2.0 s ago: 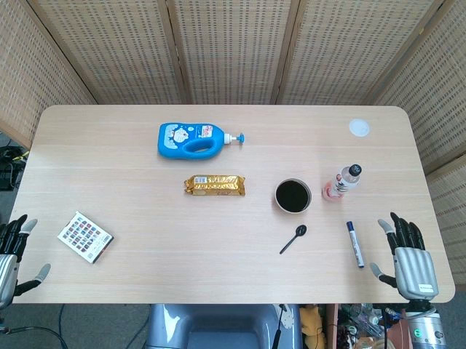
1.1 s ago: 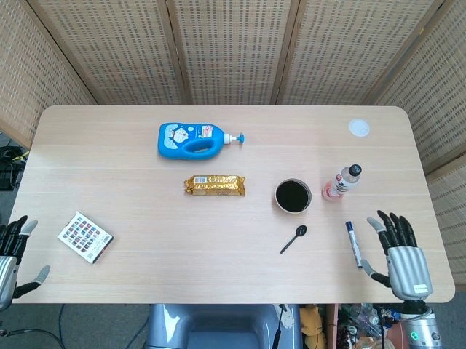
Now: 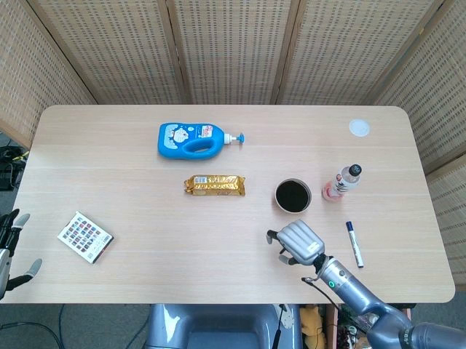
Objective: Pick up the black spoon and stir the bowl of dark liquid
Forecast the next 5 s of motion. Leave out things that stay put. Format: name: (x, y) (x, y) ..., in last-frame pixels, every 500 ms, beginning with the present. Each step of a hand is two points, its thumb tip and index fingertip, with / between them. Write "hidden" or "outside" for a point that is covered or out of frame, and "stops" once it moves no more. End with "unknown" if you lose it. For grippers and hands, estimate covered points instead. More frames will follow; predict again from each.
left robot hand: (41, 260)/(29, 214) (42, 260)/(31, 214) (42, 260)/(31, 215) (39, 262)/(28, 217) (38, 263)/(26, 218) (38, 263)/(27, 218) (37, 263)/(26, 218) (35, 264)/(22, 219) stops
right robot hand: (280, 257)/(269, 243) (281, 252)/(275, 244) (283, 250)/(278, 245) (283, 249)/(279, 246) (284, 248)/(280, 246) (284, 248)/(281, 246) (284, 248)/(281, 246) (283, 248)/(280, 246) (281, 251)/(278, 248) (280, 250)/(276, 248) (275, 241)/(272, 239)

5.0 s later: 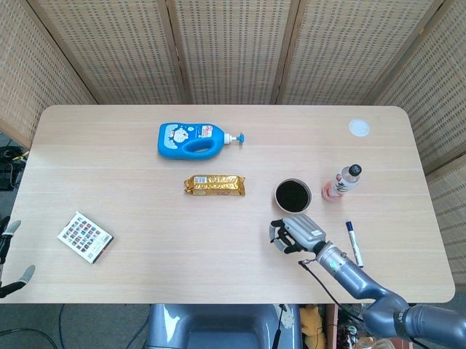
black spoon: (286, 234) (286, 216) (283, 203) (283, 197) (289, 194) (294, 195) (289, 194) (291, 195) (287, 194) (291, 195) (291, 193)
right robot hand: (275, 241)/(272, 239) (275, 220)/(272, 217) (272, 207)/(269, 205) (273, 199)/(270, 196) (279, 195)/(277, 192) (284, 195)/(282, 192) (279, 194)/(277, 192) (281, 196)/(279, 193) (277, 194)/(275, 191) (281, 195)/(279, 192) (281, 192)/(279, 189)

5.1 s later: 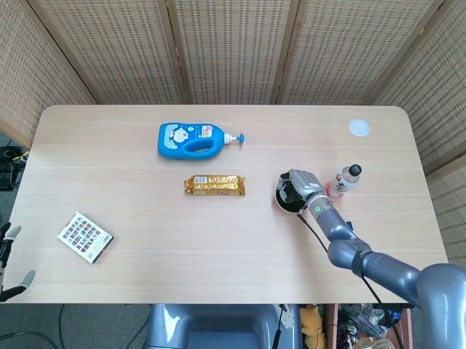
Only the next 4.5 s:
black spoon: (291, 192) (288, 198) (293, 196) (289, 196) (289, 197) (284, 198) (285, 198) stops
right robot hand: (281, 191)/(279, 188) (279, 200)/(276, 198) (283, 197)/(281, 194) (280, 197)/(277, 194) (280, 198)/(277, 195) (274, 200)/(271, 197) (275, 202)/(272, 195) (275, 210)/(270, 187) (296, 212)/(294, 185) (340, 234)/(340, 197)

